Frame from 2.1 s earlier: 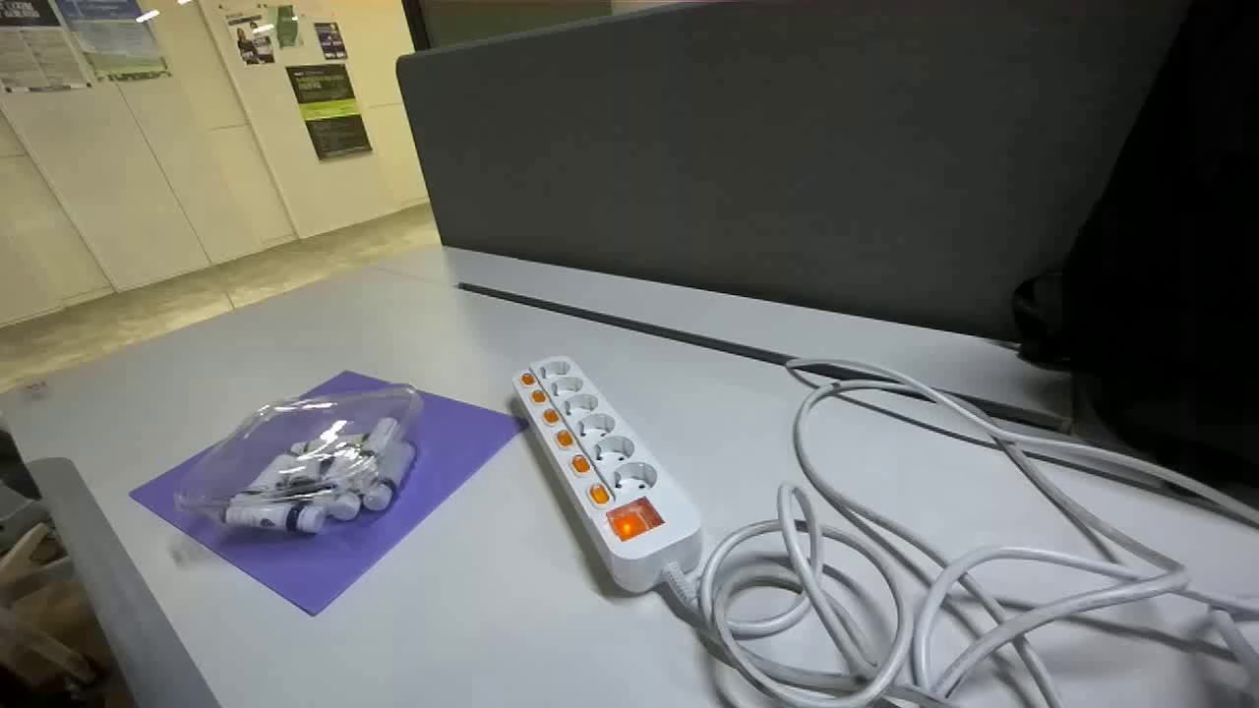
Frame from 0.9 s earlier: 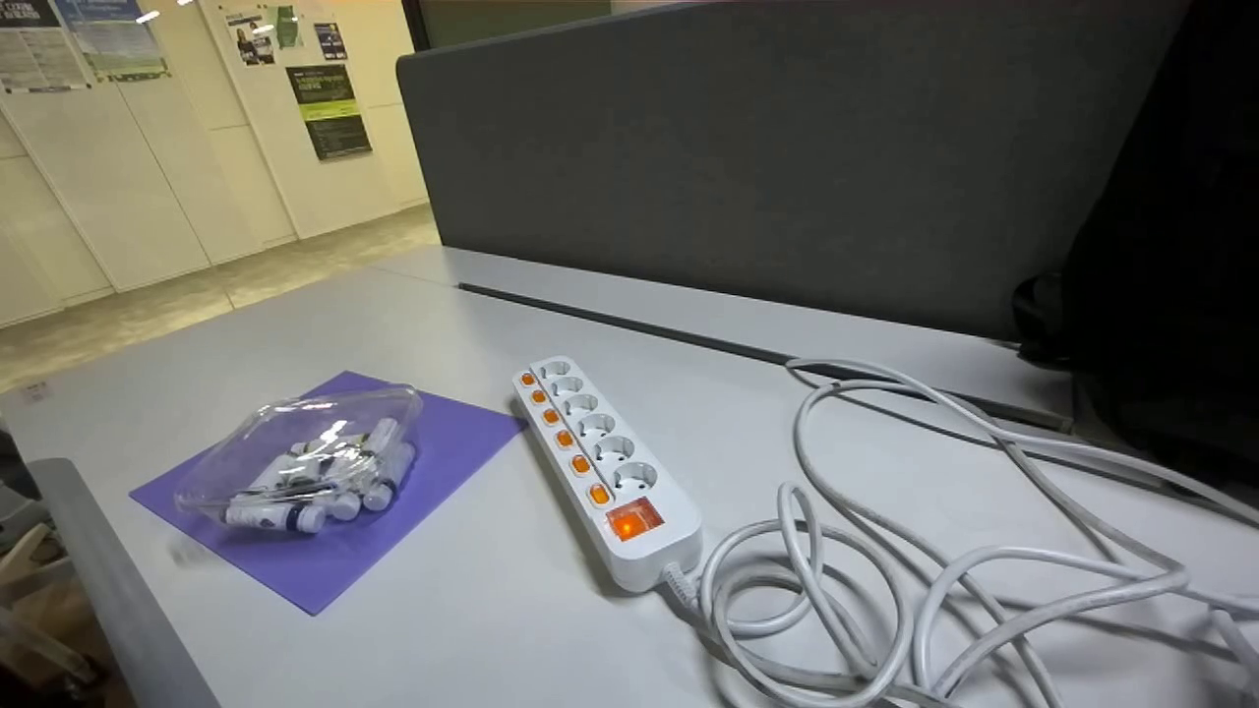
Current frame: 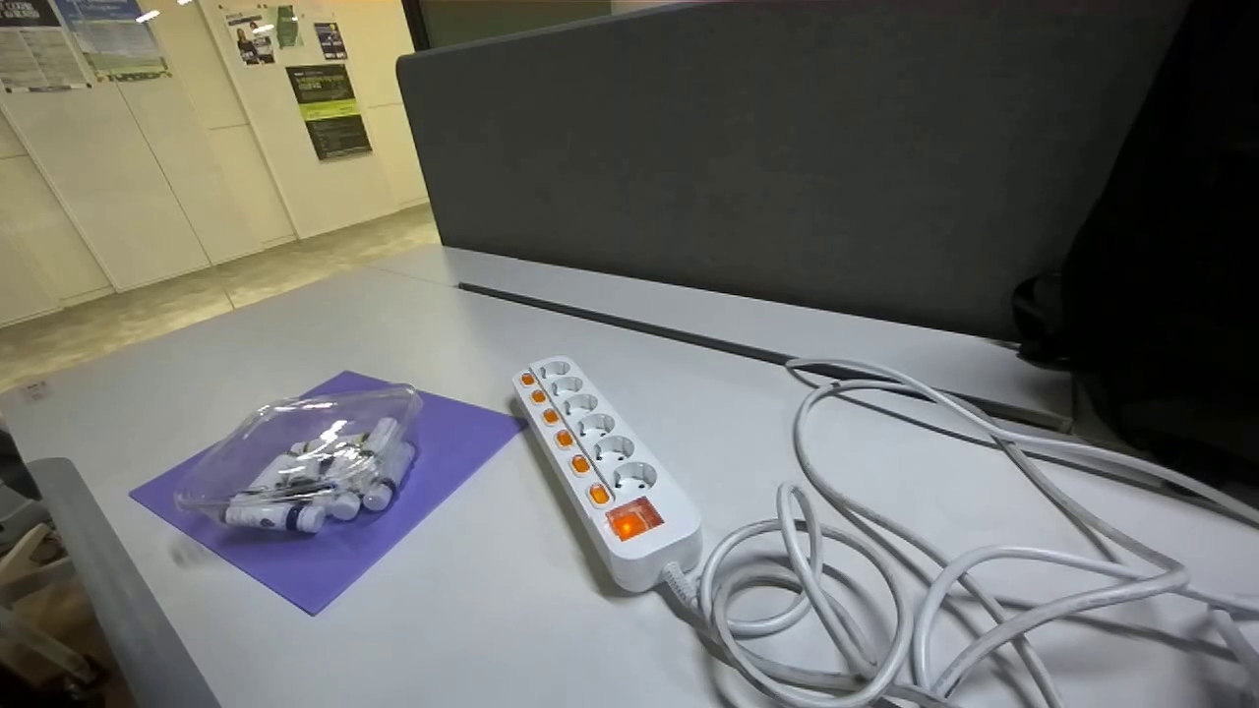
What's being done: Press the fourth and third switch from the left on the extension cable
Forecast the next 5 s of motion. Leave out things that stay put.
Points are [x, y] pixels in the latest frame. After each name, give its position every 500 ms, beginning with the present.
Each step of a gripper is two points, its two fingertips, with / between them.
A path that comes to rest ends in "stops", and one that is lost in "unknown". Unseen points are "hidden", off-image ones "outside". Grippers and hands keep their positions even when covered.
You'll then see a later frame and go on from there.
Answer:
gripper: outside outside outside [755, 42]/[624, 75] [758, 248]/[650, 245] [640, 325]/[553, 317] [651, 328]/[563, 319] [661, 337]/[580, 336] [597, 373]/[544, 366] [579, 373]/[563, 369] [570, 380]/[569, 380]

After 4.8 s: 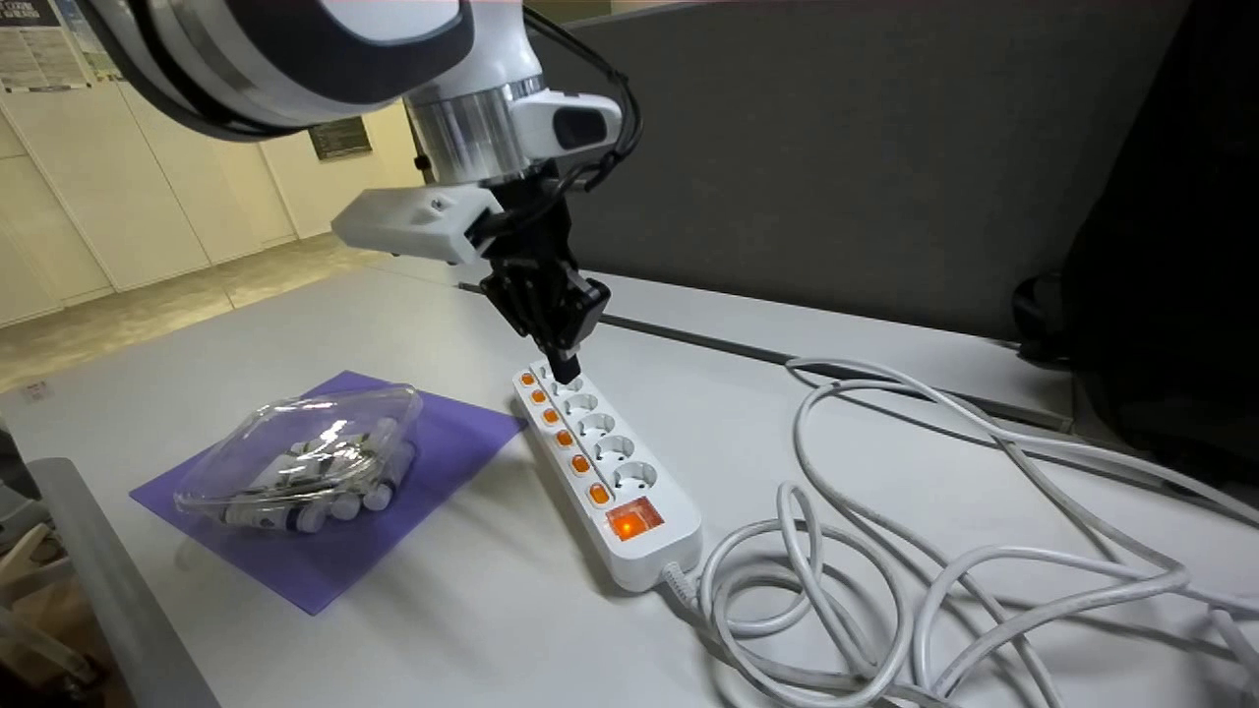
gripper: [571, 377]/[570, 377] [567, 388]/[566, 388] [566, 405]/[565, 405] [562, 417]/[562, 417] [561, 421]/[561, 421] [565, 430]/[565, 430] [566, 431]/[565, 431] [567, 435]/[567, 435] [567, 433]/[567, 433] [563, 413]/[563, 413] [556, 388]/[555, 388]

